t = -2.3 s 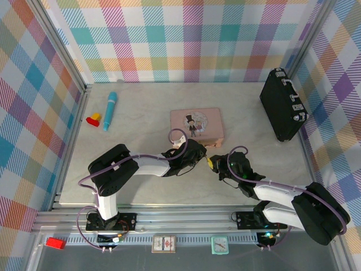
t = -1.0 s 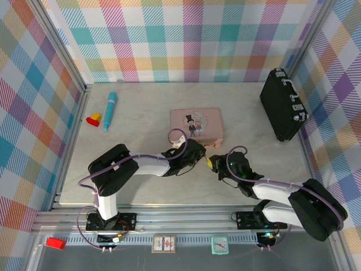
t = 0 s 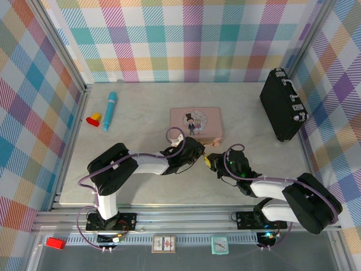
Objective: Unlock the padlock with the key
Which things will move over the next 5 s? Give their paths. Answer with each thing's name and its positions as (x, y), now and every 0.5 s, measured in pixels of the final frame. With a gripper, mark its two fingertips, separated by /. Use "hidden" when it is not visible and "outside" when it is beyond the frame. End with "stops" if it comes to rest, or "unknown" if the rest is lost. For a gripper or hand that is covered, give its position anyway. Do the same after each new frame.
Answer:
small metal key: (204, 156) (203, 156) (205, 154) (206, 154) (208, 155) (209, 159) (213, 162) (217, 162) (217, 160) (216, 153) (216, 148)
robot's left gripper: (202, 149)/(203, 147) (201, 149)/(202, 147) (202, 146)/(203, 144) (202, 147)/(203, 146) (204, 149)/(205, 148) (204, 151)/(205, 150) (202, 151)/(203, 150) (192, 159)/(201, 156) (185, 153)/(199, 151) (196, 147)/(207, 146) (203, 147)/(210, 146)
robot's right gripper: (205, 157)/(205, 157) (205, 156)/(205, 156) (207, 153)/(207, 154) (207, 154)/(207, 155) (209, 154)/(209, 155) (212, 159)/(212, 159) (214, 157)/(214, 157) (220, 157)/(220, 158) (220, 156)/(220, 156) (219, 149)/(220, 149) (219, 144)/(219, 144)

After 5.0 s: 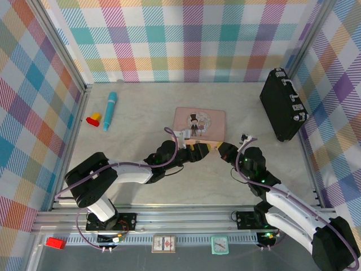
small metal key: (216, 148) (213, 147) (213, 147) (213, 147) (211, 148) (210, 149) (208, 149) (206, 148) (206, 148) (212, 150) (211, 150)
robot's left gripper: (203, 147)/(210, 146) (208, 147)/(211, 146) (209, 147)/(211, 146) (210, 146)/(210, 146) (202, 142)/(202, 142) (198, 151)/(199, 152) (199, 152)/(199, 152) (199, 152)/(199, 152) (198, 151)/(198, 151) (182, 146)/(190, 147) (192, 158)/(202, 158)
robot's right gripper: (219, 144)/(219, 144) (215, 142)/(215, 142) (215, 143)/(215, 143) (215, 143)/(215, 143) (214, 141)/(218, 142) (209, 148)/(210, 145) (204, 153)/(204, 150) (203, 153)/(203, 151) (203, 152)/(203, 152) (216, 149)/(217, 149) (224, 154)/(224, 154)

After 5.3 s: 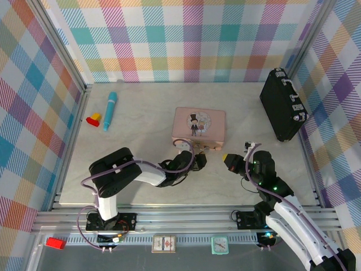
brass padlock: (200, 152) (200, 152) hidden hidden hidden (191, 152) (192, 153) (196, 151) stops
small metal key: (211, 150) (211, 150) (212, 151) (211, 155) (208, 156) (204, 156) (201, 160) (203, 161) (203, 159) stops
robot's left gripper: (194, 158)/(204, 157) (199, 153)/(204, 152) (201, 152)/(203, 151) (201, 153)/(202, 152) (193, 152)/(195, 151) (190, 152)/(192, 152) (193, 153)/(195, 152) (196, 151)/(197, 150) stops
robot's right gripper: (224, 157)/(224, 157) (223, 159)/(223, 159) (220, 161)/(220, 161) (214, 157)/(214, 157) (207, 157)/(207, 157) (205, 155)/(205, 156) (202, 160)/(202, 160) (205, 162)/(206, 162) (206, 157)/(206, 158) stops

